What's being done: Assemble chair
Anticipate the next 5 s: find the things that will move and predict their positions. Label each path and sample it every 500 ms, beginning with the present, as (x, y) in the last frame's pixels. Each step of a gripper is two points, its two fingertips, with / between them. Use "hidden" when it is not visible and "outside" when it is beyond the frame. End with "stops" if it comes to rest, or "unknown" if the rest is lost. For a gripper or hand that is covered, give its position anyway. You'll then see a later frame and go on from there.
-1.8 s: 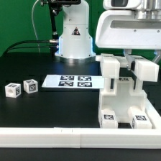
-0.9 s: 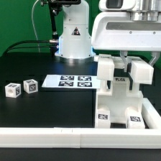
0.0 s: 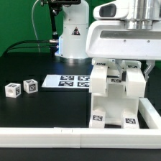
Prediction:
white chair back: (118, 76) (113, 84) (112, 86) stops
white chair seat with legs: (115, 106) (112, 107) stops
gripper: (126, 80)/(140, 81) (114, 81)/(146, 83) (115, 74)/(148, 75) (111, 52)/(145, 52) (65, 48)/(97, 48) (66, 51)/(97, 51) (42, 57)/(71, 58) (22, 61)/(48, 63) (15, 63)/(40, 66) (4, 76)/(28, 78) outside/(22, 84)

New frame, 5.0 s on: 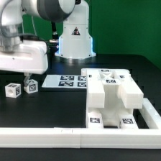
white cube nut with tags: (13, 90) (13, 90) (16, 91) (26, 87) (35, 86) (37, 87) (37, 89) (33, 90) (36, 90) (37, 91) (36, 92)
gripper: outside/(22, 84) (5, 89)/(27, 92) (11, 89)/(21, 91) (25, 86)/(35, 86) (28, 86)/(38, 85) (33, 89)/(42, 86) (35, 91)/(37, 87) (31, 92)/(31, 87) (37, 93)/(32, 88) (40, 92)/(33, 87) (39, 95)/(32, 89)

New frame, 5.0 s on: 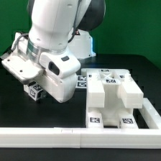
white cube nut with tags: (36, 92) (39, 93) (39, 93) (39, 93) (39, 93) (39, 93) (39, 93) (39, 93) (39, 93) (39, 93) hidden
gripper: (39, 95)/(32, 89) (43, 99)/(27, 85) (35, 94)/(25, 78) (30, 94)/(31, 78) (24, 92)/(40, 82) (22, 90)/(44, 85) (20, 90)/(46, 91) (21, 88)/(42, 95) (23, 84)/(43, 91) (26, 80)/(44, 87) (29, 86)/(46, 94)

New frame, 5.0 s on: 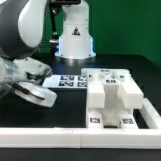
white cube nut with tags: hidden hidden hidden hidden (47, 60) (67, 46) (84, 44) (118, 54) (121, 59) (125, 63) (128, 67)
gripper: (29, 86)/(46, 94) (32, 89)/(45, 97) (35, 91)/(42, 95) (34, 72)/(42, 75) (36, 69)/(45, 71) (65, 38)/(78, 38) (72, 44)/(85, 44) (112, 54)/(126, 54) (114, 58)/(128, 58) (119, 62)/(132, 63) (121, 67)/(135, 67)

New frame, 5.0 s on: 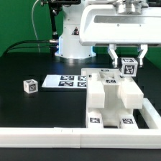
white cube nut with tags: (128, 67) (128, 71) (128, 71) (129, 71) (129, 71) (129, 71) (129, 71) (127, 71) (131, 71) stops
gripper: (121, 67)/(135, 67) (121, 70)/(134, 70) (122, 71)/(135, 71) (117, 71)/(139, 71) (113, 71)/(144, 71) (112, 58)/(143, 58) (113, 59)/(145, 59) (116, 67)/(147, 67) (125, 67)/(139, 68) (125, 66)/(139, 68) (127, 66)/(139, 69)

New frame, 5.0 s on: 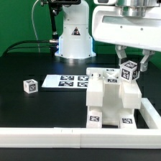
white chair back: (113, 86) (114, 85) (114, 85) (114, 85) (114, 85) (114, 85) (115, 85) (117, 85) (118, 84) stops
white chair seat with legs: (111, 106) (112, 106) (112, 106) (112, 106) (112, 106) (113, 106) (113, 106) (114, 106) (116, 105) stops
white cube nut with tags: (130, 71) (131, 71) (131, 71) (131, 71) (131, 71) (131, 71) (131, 71) (133, 72) (134, 71) (135, 71) (136, 71)
gripper: (127, 66)/(139, 69) (123, 65)/(146, 71) (121, 64)/(150, 69) (117, 69)/(148, 69) (119, 70)/(142, 68) (124, 69)/(137, 69) (125, 68)/(138, 70) (130, 68)/(139, 71) (134, 68)/(140, 71) (124, 67)/(149, 72) (119, 71)/(151, 72)

